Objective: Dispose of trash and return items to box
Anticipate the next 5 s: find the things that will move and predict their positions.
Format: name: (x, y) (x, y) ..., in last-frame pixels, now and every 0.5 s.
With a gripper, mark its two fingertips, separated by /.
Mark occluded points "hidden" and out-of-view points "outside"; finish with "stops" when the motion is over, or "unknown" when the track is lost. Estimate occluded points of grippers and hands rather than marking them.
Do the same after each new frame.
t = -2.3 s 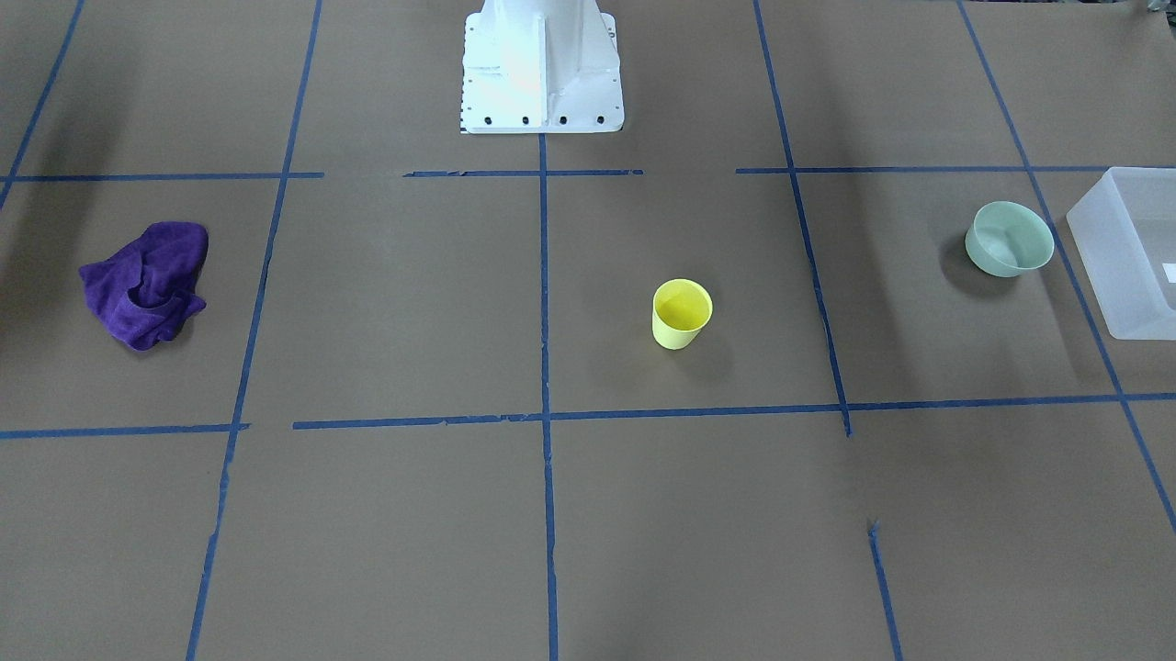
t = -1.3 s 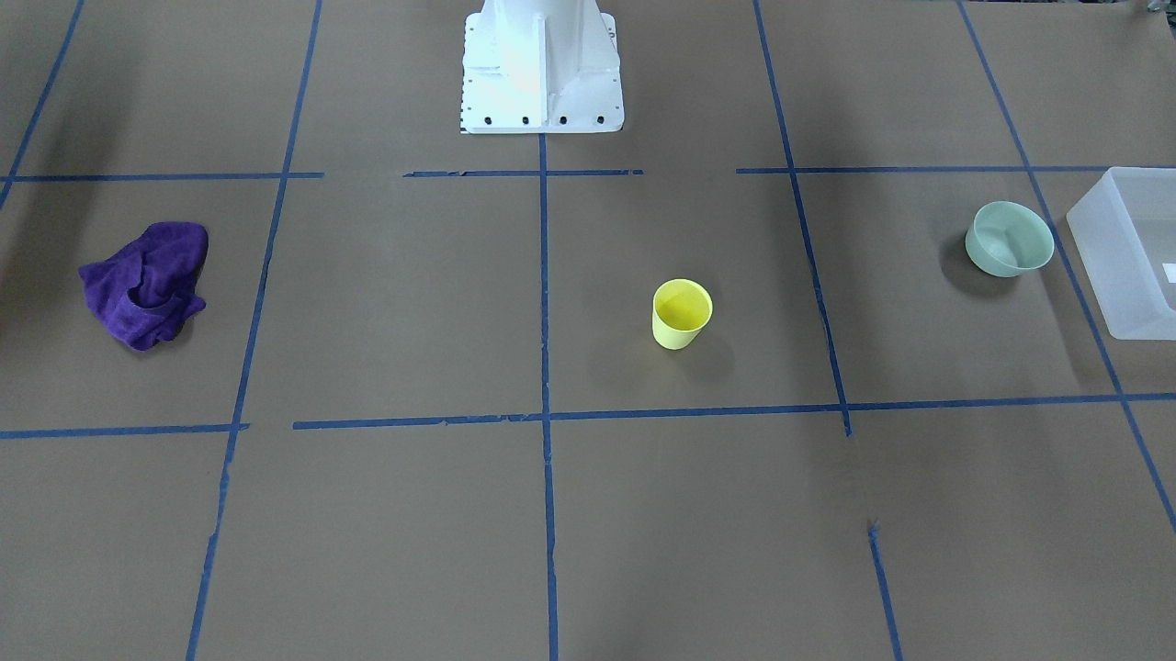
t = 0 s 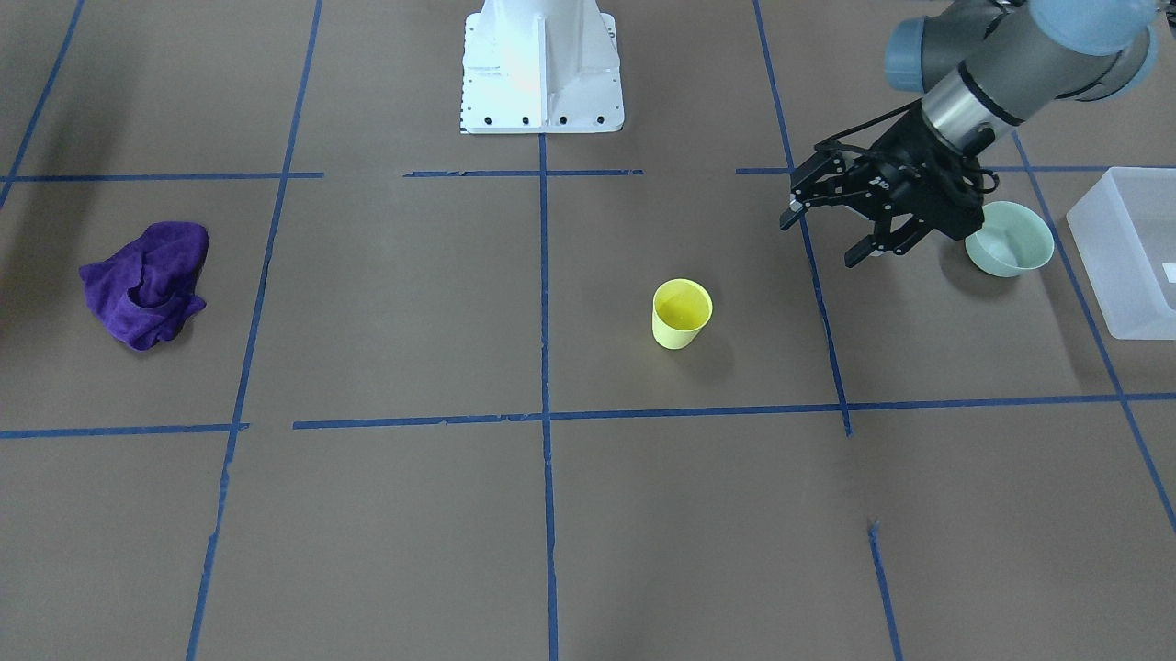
yellow cup: (682, 314) (682, 314) (682, 314) (682, 314) (682, 314) (692, 297) (826, 273) (1043, 259) (1144, 234) (1156, 218) (1166, 226)
robot's left gripper: (843, 264)/(782, 229) (774, 294)/(711, 271) (752, 308)/(691, 289) (730, 316)/(673, 298) (725, 325)/(677, 311) (705, 308)/(701, 307) (828, 272)/(826, 271) (1087, 268)/(1085, 267) outside outside outside

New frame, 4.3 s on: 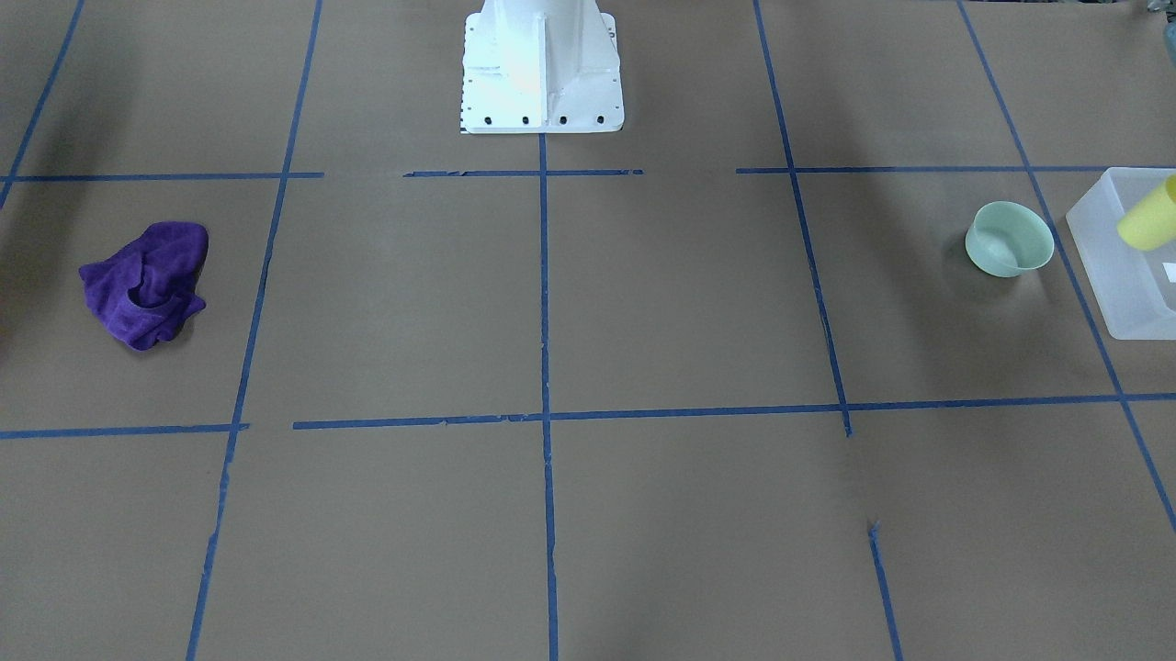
yellow cup: (1152, 215) (1162, 223) (1171, 231) (1167, 238) (1165, 246) (1168, 254) (1170, 255) (1169, 236) (1169, 222) stops
robot's left gripper: outside outside outside outside outside outside (1116, 265)/(1079, 254) (1044, 275)/(995, 258) (1038, 271)/(989, 254) stops
robot's right gripper: outside outside outside outside outside outside outside (113, 272)/(44, 273) (168, 296)/(106, 301) (143, 286)/(122, 289) (94, 269)/(93, 269)

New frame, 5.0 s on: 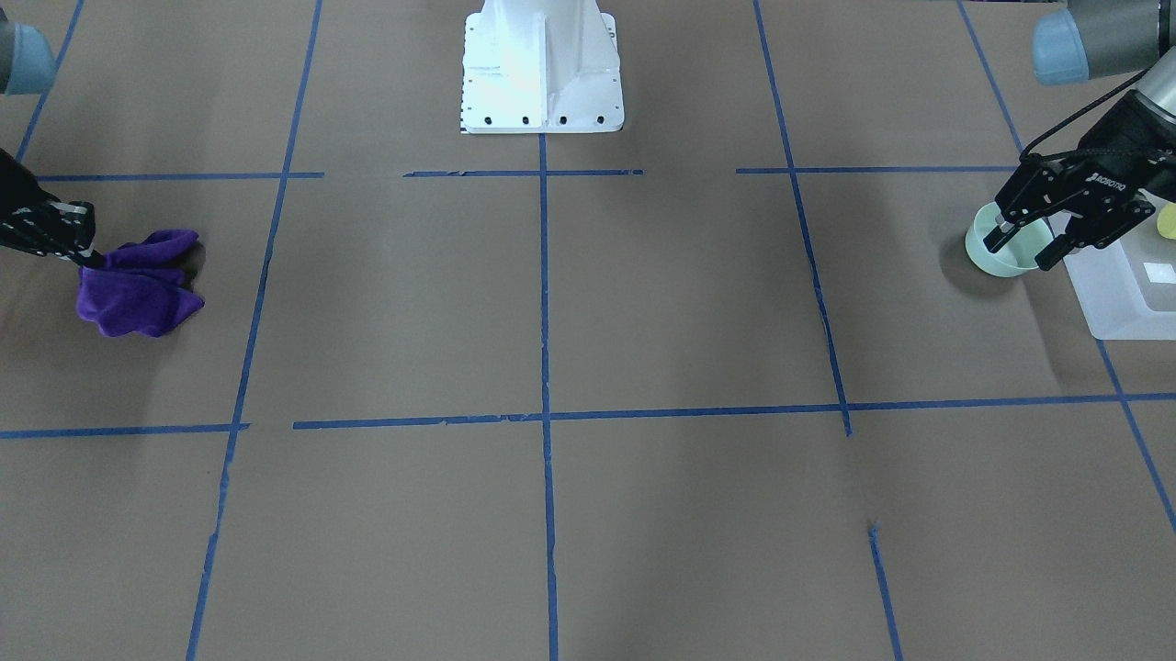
robot's left gripper: (1039, 267)/(990, 250) (1039, 267)/(990, 250) (1041, 269)/(992, 253) (1056, 263)/(1008, 249) (1070, 256)/(1020, 244) (1023, 255)/(974, 243) (1012, 256)/(964, 247) (1000, 253)/(953, 245) (972, 250)/(947, 244) (973, 247)/(971, 247) (1109, 251)/(1106, 250)
robot's right gripper: (94, 269)/(93, 269) outside outside outside outside outside outside outside outside outside outside

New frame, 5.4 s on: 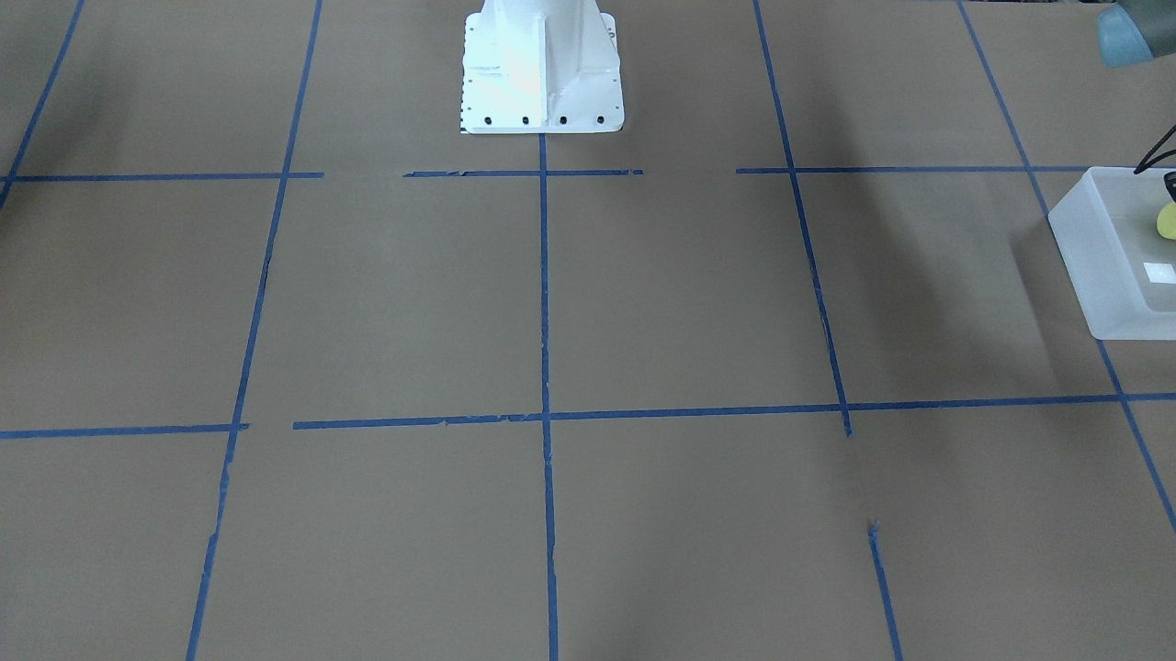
robot's left gripper: outside (1174, 249)/(1172, 248) (1174, 266)/(1144, 258) (1133, 256)/(1098, 244) (1096, 271)/(1060, 258) outside/(1136, 261) outside/(1173, 234) outside/(1172, 245) outside outside outside

